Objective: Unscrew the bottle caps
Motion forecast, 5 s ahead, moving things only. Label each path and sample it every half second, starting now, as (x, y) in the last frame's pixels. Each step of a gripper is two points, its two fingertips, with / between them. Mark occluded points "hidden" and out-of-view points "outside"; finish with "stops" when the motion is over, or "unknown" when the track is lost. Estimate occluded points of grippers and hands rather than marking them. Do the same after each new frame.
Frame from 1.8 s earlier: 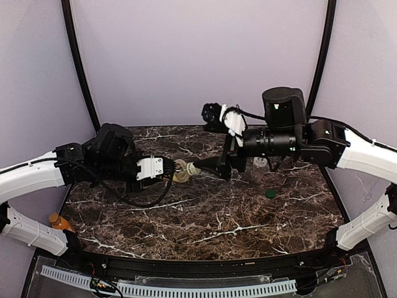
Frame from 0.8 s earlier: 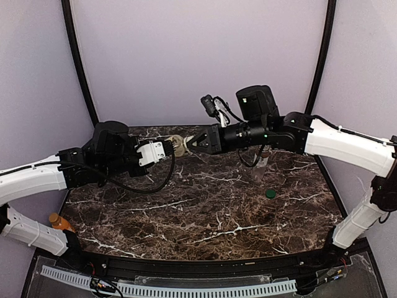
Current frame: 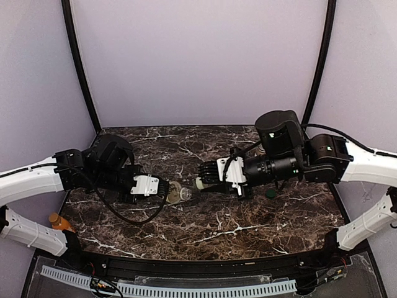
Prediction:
yellow-labelled plastic bottle: (163, 191) (159, 164) (157, 162) (157, 163) (157, 162) (157, 162) (158, 161) (171, 161) (226, 138) (229, 146) (231, 149)
cream bottle cap: (200, 183) (227, 188) hidden (232, 219) stops
robot's left gripper: (156, 187)/(155, 194) (153, 166)/(154, 173) (155, 162)/(156, 168) (156, 168)/(157, 174) (157, 167)/(158, 173) (157, 167)/(158, 173) (157, 166)/(158, 174) (155, 156)/(158, 185) (147, 150)/(155, 179) stops
robot's right gripper: (202, 188)/(201, 177) (227, 194)/(230, 188) (234, 222)/(238, 217) (219, 197)/(233, 182) (176, 148)/(183, 124) (166, 143)/(170, 129) (167, 139)/(169, 132) (170, 140)/(173, 134) (221, 116)/(228, 113) (228, 130)/(235, 128) (221, 134)/(240, 127)

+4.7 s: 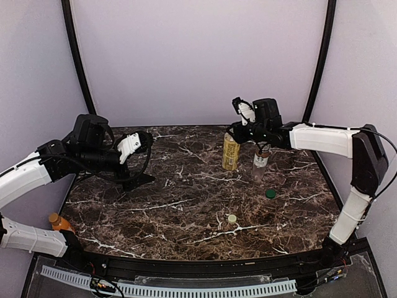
orange juice bottle: (62, 227) (62, 227) (62, 227) (62, 227) (62, 227) (62, 227) (62, 227) (62, 227) (62, 225) (72, 205) (131, 126)
orange bottle cap: (54, 218) (54, 218) (54, 218) (54, 218) (54, 218) (54, 218) (54, 218) (54, 218) (54, 216) (62, 196) (115, 122)
robot's left gripper: (146, 150)/(154, 179) (145, 150)/(153, 179) (120, 169)/(120, 192) (60, 178)/(73, 194) (54, 207)/(69, 219) (47, 213)/(63, 223) (49, 214)/(60, 222) (51, 217)/(60, 222) (51, 218)/(58, 223) (52, 194)/(58, 198) (122, 119)/(126, 127)
robot's right gripper: (228, 130)/(235, 128) (221, 131)/(240, 124) (223, 105)/(242, 97) (210, 118)/(229, 107) (210, 117)/(229, 104) (210, 119)/(229, 106) (210, 119)/(230, 106) (211, 120)/(230, 106) (210, 121)/(229, 106) (207, 123)/(224, 107) (173, 153)/(181, 125)

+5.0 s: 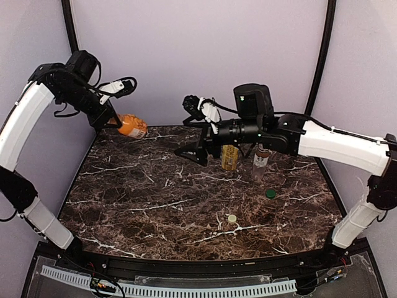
orange juice bottle: (130, 125) (158, 139) (160, 139) (162, 136) (169, 122) (168, 113) (164, 114) (160, 117) (156, 124) (154, 129) (154, 130)
orange bottle cap: (114, 121) (142, 133) (145, 132) (148, 127) (159, 108) (163, 91) (158, 92) (155, 96) (153, 104) (152, 110) (155, 110)
robot's left gripper: (117, 118)/(121, 126) (149, 131)/(149, 141) (150, 130)/(149, 140) (147, 125)/(147, 141) (130, 91)/(136, 120) (154, 89)/(156, 111) (160, 91)/(159, 99) (157, 96)/(158, 105) (155, 106)/(156, 117) (155, 107)/(156, 118) (150, 102)/(154, 130)
robot's right gripper: (176, 152)/(185, 124) (159, 159)/(167, 133) (158, 153)/(164, 136) (159, 153)/(165, 136) (164, 134)/(172, 122) (158, 124)/(163, 110) (152, 126)/(156, 112) (154, 145)/(159, 119) (155, 132)/(161, 107) (153, 130)/(157, 115) (157, 134)/(160, 121)

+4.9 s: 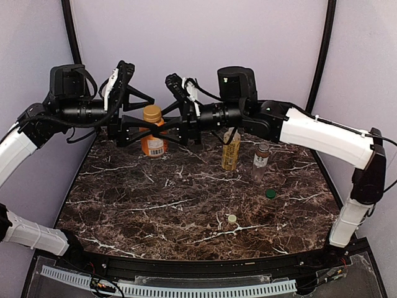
orange juice bottle: (153, 132) (159, 122) (153, 115) (154, 115) (151, 121) (149, 123) (148, 121) (150, 142) (151, 168) (151, 142) (150, 130)
orange bottle cap: (152, 112) (166, 101) (163, 94) (163, 95) (164, 111) (167, 122) (166, 122) (169, 141) (168, 164) (167, 136) (166, 126)
robot's left gripper: (153, 102)/(157, 128) (150, 119)/(154, 148) (155, 117)/(159, 138) (157, 121)/(160, 136) (143, 114)/(150, 135) (141, 105)/(147, 126) (142, 108)/(147, 128) (148, 130)/(150, 152) (157, 174)/(154, 196) (148, 135)/(155, 156) (143, 119)/(151, 139)
robot's right gripper: (154, 133)/(157, 119) (162, 120)/(167, 111) (157, 113)/(163, 105) (157, 114)/(163, 105) (169, 109)/(182, 104) (164, 119)/(177, 119) (166, 121)/(173, 122) (169, 145)/(173, 137) (166, 165)/(166, 161) (176, 129)/(192, 119) (163, 121)/(177, 124)

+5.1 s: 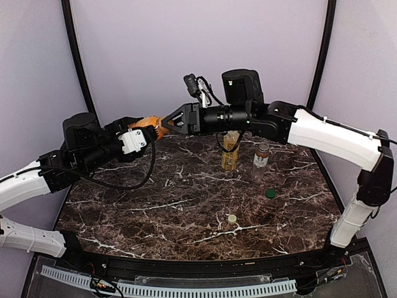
orange juice bottle: (149, 129) (149, 129) (154, 168) (155, 185) (154, 185) (154, 164) (153, 142) (153, 141) (153, 140) (153, 140) (154, 177)
orange bottle cap: (165, 125) (166, 125) (171, 163) hidden hidden hidden (169, 134) (169, 134) (169, 133) (169, 133) (173, 171)
robot's left gripper: (143, 119)/(150, 139) (142, 120)/(150, 140) (156, 172)/(154, 194) (157, 184)/(153, 205) (158, 181)/(155, 202) (157, 160)/(158, 183) (149, 134)/(156, 155) (148, 132)/(155, 153) (147, 131)/(154, 152) (147, 131)/(154, 152) (156, 166)/(155, 189)
robot's right gripper: (164, 122)/(173, 124) (163, 125)/(170, 126) (172, 180)/(170, 165) (175, 190)/(169, 174) (172, 188)/(164, 163) (168, 173)/(171, 134) (167, 125)/(187, 121) (164, 131)/(173, 131) (163, 131)/(172, 131) (164, 132)/(171, 131) (171, 179)/(171, 165)

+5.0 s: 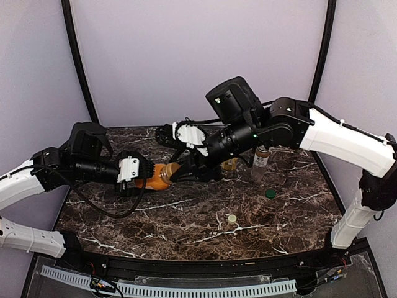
orange juice bottle: (154, 177) (147, 181) (135, 169) (128, 166) (129, 162) (128, 155) (130, 155) (164, 144) (279, 109) (294, 166) (293, 160)
orange bottle cap: (173, 171) (177, 180) hidden hidden (250, 214) stops
robot's left gripper: (156, 166)/(155, 189) (152, 182)/(150, 203) (131, 165)/(138, 181) (127, 169)/(134, 183) (133, 166)/(137, 181) (134, 158)/(136, 175) (134, 157)/(136, 174) (129, 154)/(135, 179) (97, 157)/(114, 168) (80, 163)/(100, 167) (79, 165)/(98, 168)
robot's right gripper: (171, 179)/(171, 165) (193, 168)/(193, 154) (248, 204)/(255, 199) (246, 215)/(256, 209) (200, 170)/(215, 156) (130, 144)/(139, 125) (125, 142)/(128, 135) (153, 125)/(159, 118) (281, 96)/(290, 94) (292, 155)/(300, 153) (295, 147)/(303, 148)

